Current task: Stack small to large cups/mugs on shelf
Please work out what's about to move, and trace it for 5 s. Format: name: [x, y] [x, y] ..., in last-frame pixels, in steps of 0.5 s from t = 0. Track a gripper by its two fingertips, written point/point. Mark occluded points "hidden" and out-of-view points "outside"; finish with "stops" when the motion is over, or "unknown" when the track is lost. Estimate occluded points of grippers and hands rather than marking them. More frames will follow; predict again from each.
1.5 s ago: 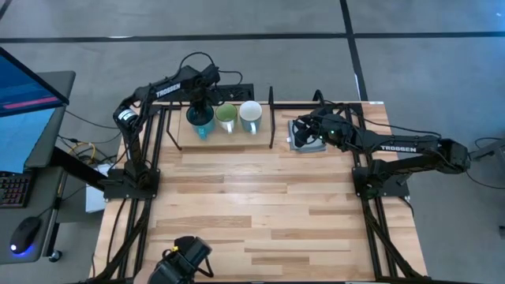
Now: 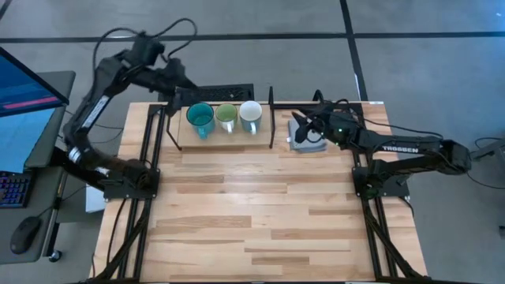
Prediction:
robot's left gripper: [197, 88]/[198, 101] [183, 97]/[188, 109] [177, 110]/[183, 119] [178, 116]/[184, 124] [180, 121]/[186, 128] [182, 126]/[188, 133] stops
robot's right gripper: [292, 113]/[297, 108] [308, 106]/[313, 101] [317, 109]/[321, 104] [330, 114]/[334, 110] [333, 117]/[336, 113] [334, 118]/[337, 114] [333, 118]/[336, 114] [329, 121]/[333, 117] [323, 128]/[327, 125] stops

